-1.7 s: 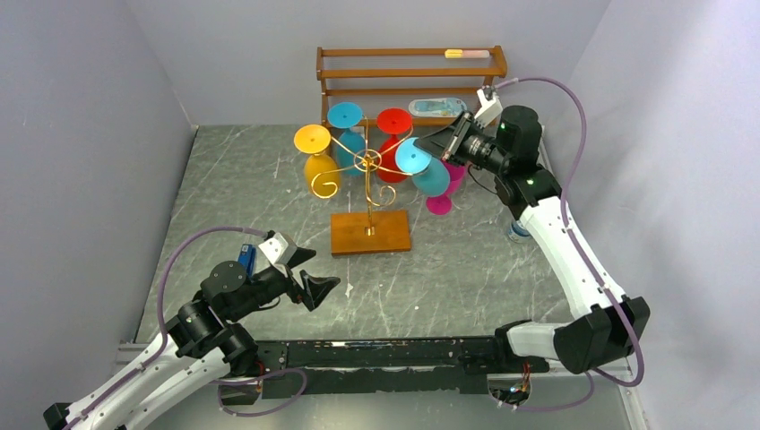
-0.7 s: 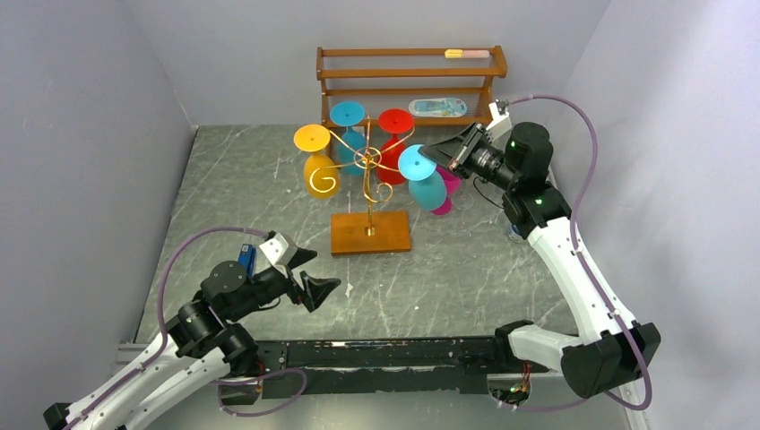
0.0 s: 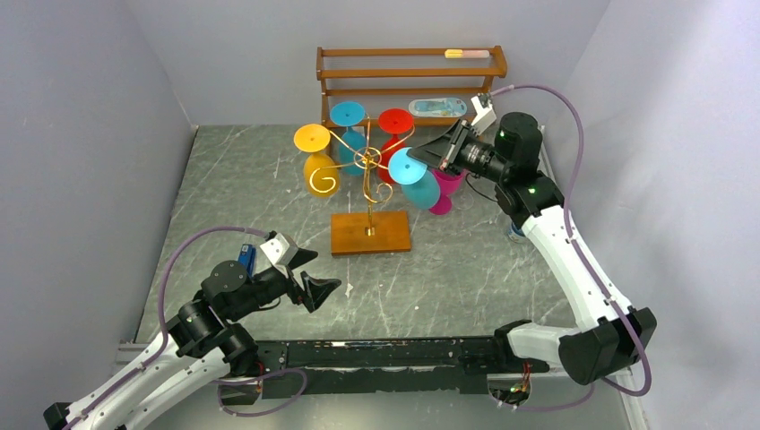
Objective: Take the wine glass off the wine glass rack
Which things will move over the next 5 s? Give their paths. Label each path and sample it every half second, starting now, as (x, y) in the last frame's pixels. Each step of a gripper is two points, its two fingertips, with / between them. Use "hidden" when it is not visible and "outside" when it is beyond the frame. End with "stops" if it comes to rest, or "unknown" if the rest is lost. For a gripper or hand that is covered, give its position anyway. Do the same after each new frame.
light blue wine glass: (416, 179) (412, 172) (413, 168) (410, 169) (408, 168) (421, 164) (426, 163) (446, 173) (452, 195) (440, 212) (427, 231)
robot's left gripper: (318, 253)/(340, 279) (318, 253)/(340, 279) (318, 253)/(340, 279) (318, 253)/(340, 279) (317, 253)/(340, 279) (319, 253)/(340, 280) (315, 249)/(337, 277) (318, 250)/(342, 272) (316, 252)/(339, 272) (350, 233)/(365, 249) (385, 287)/(388, 301)
robot's right gripper: (409, 152)/(409, 152) (409, 142)/(409, 142) (416, 135)/(416, 136) (411, 136)/(411, 136) (408, 135)/(409, 135) (422, 131)/(422, 131) (429, 133)/(429, 133) (452, 130)/(453, 130) (459, 172)/(459, 172) (439, 193)/(439, 193) (425, 223)/(425, 223)

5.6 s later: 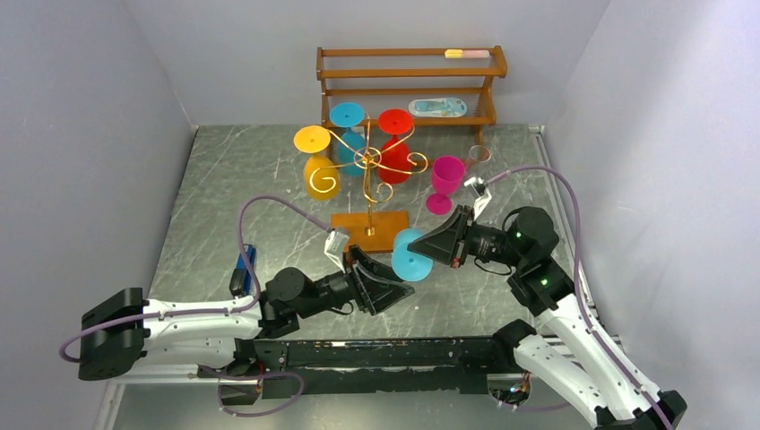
light blue wine glass: (411, 254) (408, 255) (400, 251) (389, 248) (385, 250) (380, 254) (396, 286) (396, 292) stops
robot's left gripper: (408, 275)/(413, 289) (406, 272)/(408, 277) (398, 274)/(398, 274) (392, 270)/(394, 274) (401, 278)/(401, 278) (390, 294)/(390, 295) (384, 332)/(384, 333) (377, 334)/(377, 335) (380, 335)/(379, 336) (372, 335)/(372, 336) (372, 334)/(372, 336)
robot's right gripper: (409, 244)/(409, 244) (403, 247)/(403, 246) (403, 256)/(403, 253) (404, 262)/(404, 262) (404, 266)/(404, 266) (412, 256)/(416, 241) (416, 221)/(438, 214) (406, 235)/(415, 223) (405, 253)/(407, 242) (402, 259)/(402, 253) (393, 265)/(392, 263)

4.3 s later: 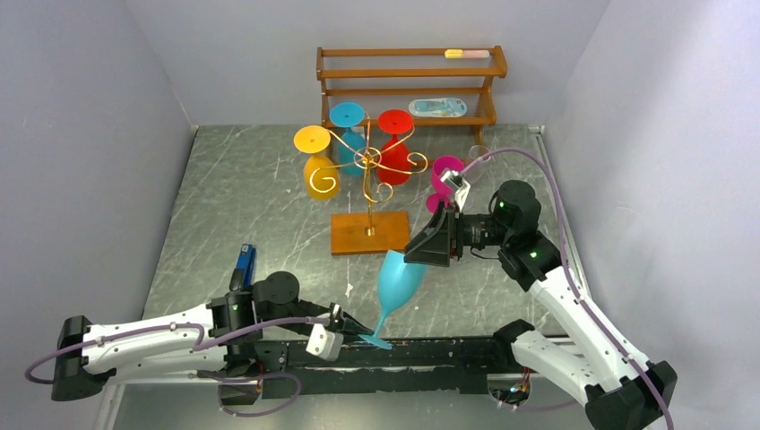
light blue wine glass: (397, 293) (393, 294) (394, 296) (394, 296) (395, 294) (396, 289) (400, 277) (416, 264) (443, 261) (459, 250) (475, 238)
robot's left gripper: (376, 336)/(375, 337) (371, 334)/(371, 336) (373, 335)/(373, 336) (371, 335)/(371, 336) (374, 335)/(372, 342) (378, 312)/(367, 357) (365, 288)/(368, 333) (359, 275)/(369, 318) (339, 266)/(357, 302) (308, 255)/(334, 281) (307, 258)/(335, 281)
robot's right gripper: (404, 257)/(404, 249) (397, 262)/(396, 260) (397, 270)/(396, 268) (399, 269)/(399, 269) (399, 273)/(399, 272) (401, 267)/(401, 267) (403, 252)/(404, 252) (424, 241)/(424, 241) (447, 239)/(448, 239) (471, 226)/(472, 226) (486, 222)/(487, 222)

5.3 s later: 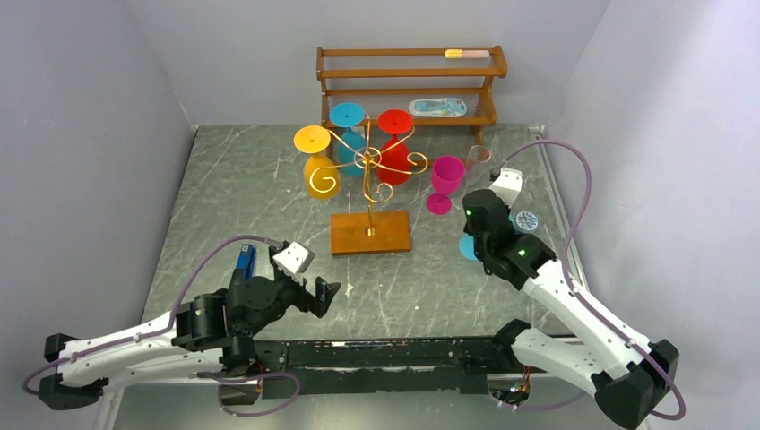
light blue wine glass: (486, 230) (486, 215) (482, 211) (478, 209) (475, 207) (472, 207) (471, 208) (471, 208) (473, 208) (476, 206) (480, 205)
robot's right gripper: (479, 210)/(480, 211) (483, 195)/(484, 195) (479, 192)/(480, 192) (474, 190)/(475, 190) (470, 186)/(472, 187) (471, 180)/(477, 182) (467, 187)/(473, 188) (457, 175)/(472, 177) (452, 190)/(464, 190) (466, 188)/(467, 188) (469, 189)/(472, 189)

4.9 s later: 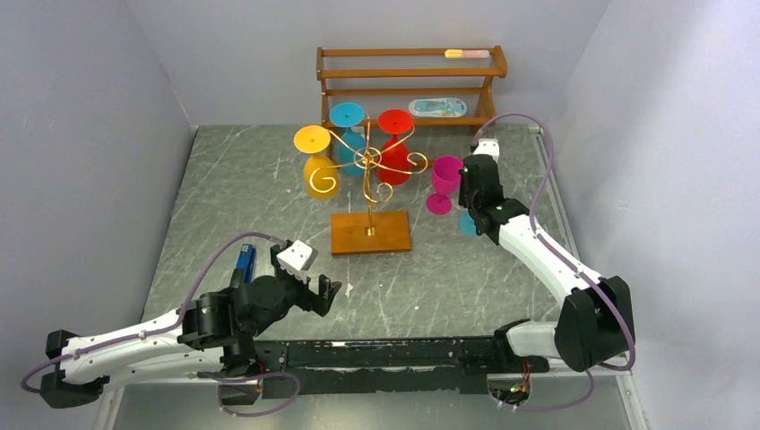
yellow wine glass: (318, 164) (318, 164) (318, 164) (318, 164) (318, 164) (318, 164) (318, 160) (317, 155) (317, 152) stops
robot's left gripper: (310, 262)/(340, 282) (309, 261)/(339, 281) (285, 253)/(319, 267) (287, 240)/(323, 246) (253, 182)/(283, 173) (281, 151)/(297, 143) (293, 143)/(301, 137) (301, 140)/(303, 138) (302, 137)/(302, 137) (297, 131)/(297, 131) (295, 128)/(295, 127)
robot's right gripper: (470, 189)/(472, 189) (461, 168)/(477, 170) (475, 184)/(497, 192) (466, 199)/(486, 209) (475, 199)/(496, 209) (477, 209)/(499, 219) (471, 215)/(492, 225) (474, 216)/(495, 227) (475, 218)/(496, 229) (479, 220)/(499, 231) (482, 220)/(502, 231)

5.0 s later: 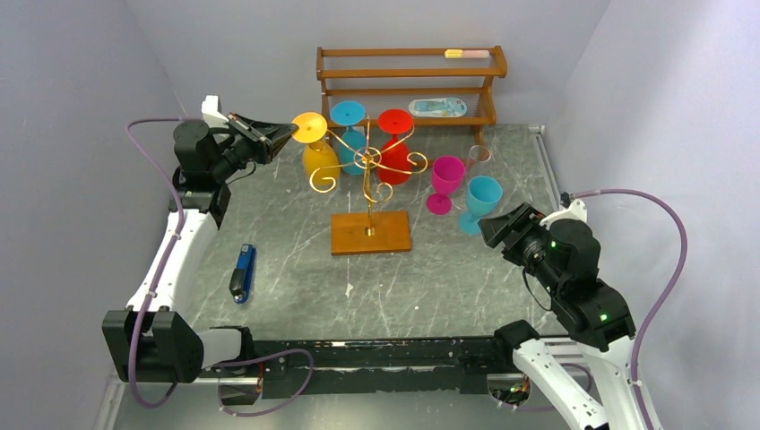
yellow wine glass: (317, 148) (325, 151) (328, 153) (333, 156) (323, 166) (310, 175) (306, 189) (304, 209) (303, 229) (338, 245) (374, 262)
robot's left gripper: (296, 128)/(296, 127) (305, 128)/(305, 127) (314, 130)/(314, 130) (319, 135)/(319, 135) (313, 142)/(313, 142) (300, 157)/(300, 156) (284, 156)/(284, 156) (253, 165)/(254, 165) (301, 213)/(302, 213) (359, 245)/(360, 245) (372, 256)/(373, 256)
robot's right gripper: (482, 220)/(503, 232) (489, 221)/(510, 234) (490, 221)/(511, 234) (488, 222)/(509, 235) (485, 223)/(506, 236) (485, 224)/(506, 236) (483, 223)/(504, 236) (479, 223)/(501, 235) (467, 224)/(489, 233) (443, 225)/(462, 227) (423, 240)/(433, 238)

